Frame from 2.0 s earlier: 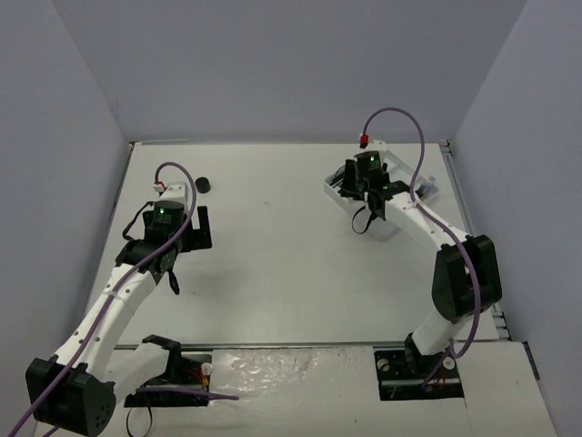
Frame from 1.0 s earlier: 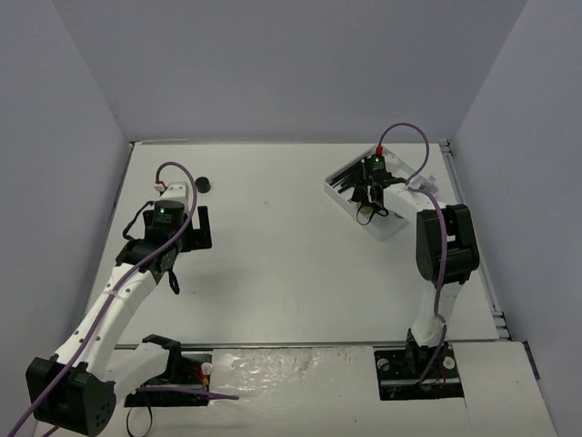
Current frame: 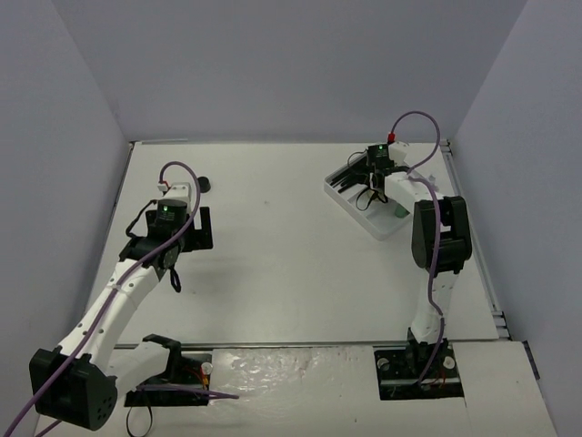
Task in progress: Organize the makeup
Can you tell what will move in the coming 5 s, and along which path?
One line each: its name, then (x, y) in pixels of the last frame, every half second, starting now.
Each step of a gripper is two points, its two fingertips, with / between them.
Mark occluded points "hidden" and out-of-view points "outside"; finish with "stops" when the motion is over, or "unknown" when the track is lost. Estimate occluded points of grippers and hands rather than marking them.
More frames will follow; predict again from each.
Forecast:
small black jar: hidden hidden (172, 248) (187, 240) (256, 238) (304, 247) (304, 249) (304, 249) (304, 249) (304, 249) (332, 216)
robot's left gripper: (173, 238)/(206, 236) (164, 247)/(196, 241) (153, 253)/(179, 241) (173, 249)/(184, 244) (271, 223)/(282, 224) (300, 247)/(310, 252) (284, 238)/(311, 248) (190, 218)/(222, 214) (160, 246)/(193, 239) stops
robot's right gripper: (365, 181)/(387, 191) (349, 147)/(378, 156) (351, 169)/(382, 174) (348, 185)/(377, 187) (347, 195)/(376, 196) (351, 205)/(381, 206) (344, 213)/(374, 211) (298, 244)/(326, 234) (290, 248)/(311, 240) (294, 246)/(305, 242) (309, 222)/(320, 220)

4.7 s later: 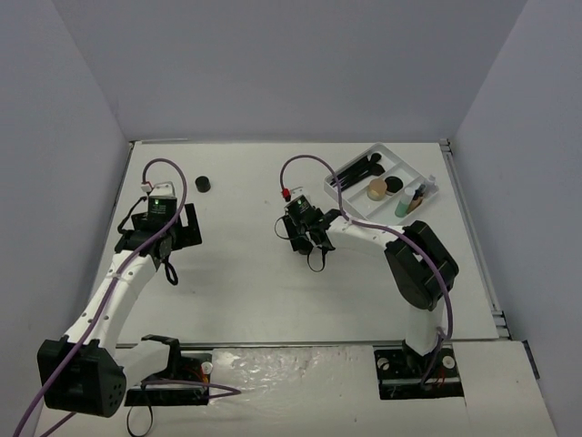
round tan powder jar: (377, 189) hidden hidden hidden hidden hidden hidden (387, 182) hidden hidden (387, 182)
small black jar: (304, 249) (346, 199) (360, 198) (367, 197) (373, 192) stops
small black jar: (203, 185) (203, 185) (203, 185) (203, 185) (203, 185) (203, 185) (203, 185) (203, 185) (203, 185) (204, 187) (261, 215)
robot's left gripper: (160, 242)/(193, 236) (161, 242)/(193, 236) (161, 242)/(194, 236) (162, 242)/(195, 236) (162, 242)/(195, 236) (163, 242)/(195, 236) (169, 229)/(201, 223) (184, 186)/(212, 181) (194, 185)/(218, 181) (203, 189)/(214, 187) (258, 214)/(269, 217)
robot's right gripper: (296, 245)/(306, 241) (329, 195)/(340, 195) (357, 189)/(367, 192) (361, 190)/(371, 194) (370, 183)/(380, 188) (369, 183)/(383, 189) (357, 172)/(382, 181) (358, 143)/(390, 150) (358, 184)/(390, 188) (358, 187)/(390, 190) (354, 193)/(385, 195)

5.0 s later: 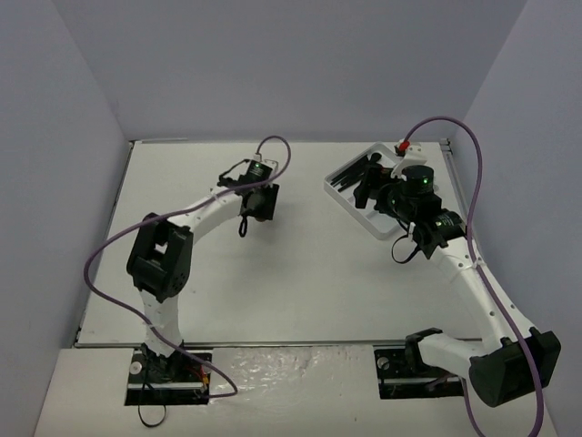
small black jar: (261, 215) hidden (299, 264) (299, 264) (299, 264) (299, 264) hidden (363, 201) stops
robot's left gripper: (258, 214)/(269, 217) (297, 259)/(308, 265) (283, 252)/(309, 265) (218, 219)/(251, 220) (155, 235)/(190, 229) (159, 241)/(194, 236) (160, 240)/(194, 236) (160, 240)/(194, 235) (160, 239)/(194, 235) (160, 239)/(195, 236) (136, 219)/(175, 214)
robot's right gripper: (354, 193)/(385, 195) (355, 204)/(386, 204) (351, 209)/(381, 206) (301, 248)/(327, 236) (283, 273)/(303, 258) (288, 266)/(297, 260) (318, 219)/(330, 217) (360, 192)/(371, 195) (356, 198)/(372, 204) (352, 168)/(382, 177) (413, 188)/(451, 194)

